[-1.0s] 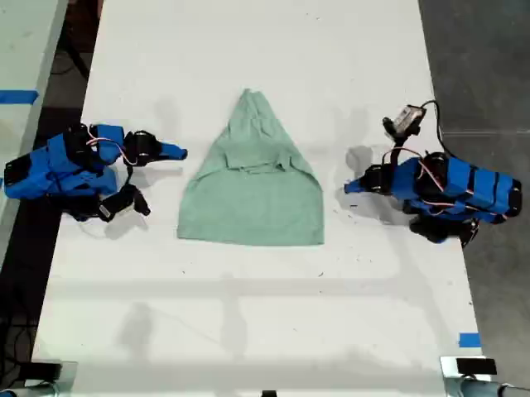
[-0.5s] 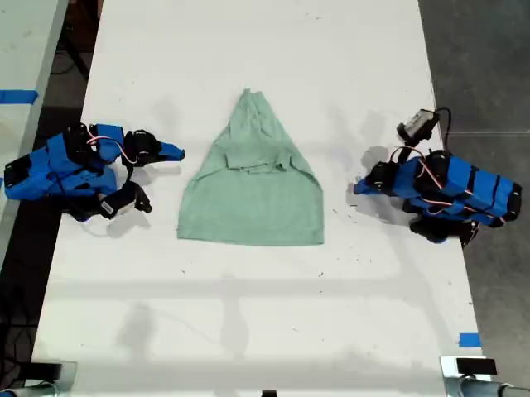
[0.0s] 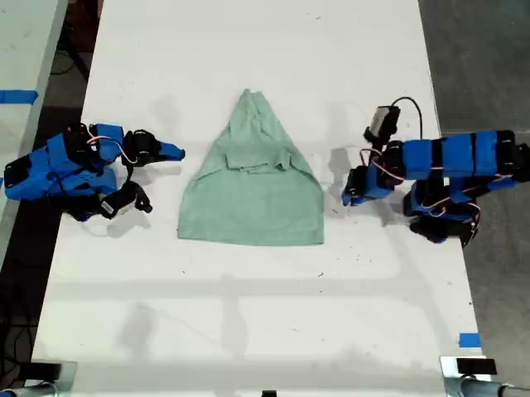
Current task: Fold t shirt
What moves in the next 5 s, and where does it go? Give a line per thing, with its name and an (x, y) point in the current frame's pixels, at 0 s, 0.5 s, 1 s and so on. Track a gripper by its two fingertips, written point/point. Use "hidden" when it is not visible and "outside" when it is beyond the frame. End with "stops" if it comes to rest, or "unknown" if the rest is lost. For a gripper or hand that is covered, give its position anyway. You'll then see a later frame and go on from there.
robot's right gripper: (348, 198)/(351, 199) (332, 207)/(346, 209) (326, 206)/(328, 206) (321, 207)/(322, 207) (278, 209)/(279, 209) (260, 209)/(261, 209) (278, 195)/(285, 195) (344, 194)/(346, 194) (354, 196)/(355, 197) stops

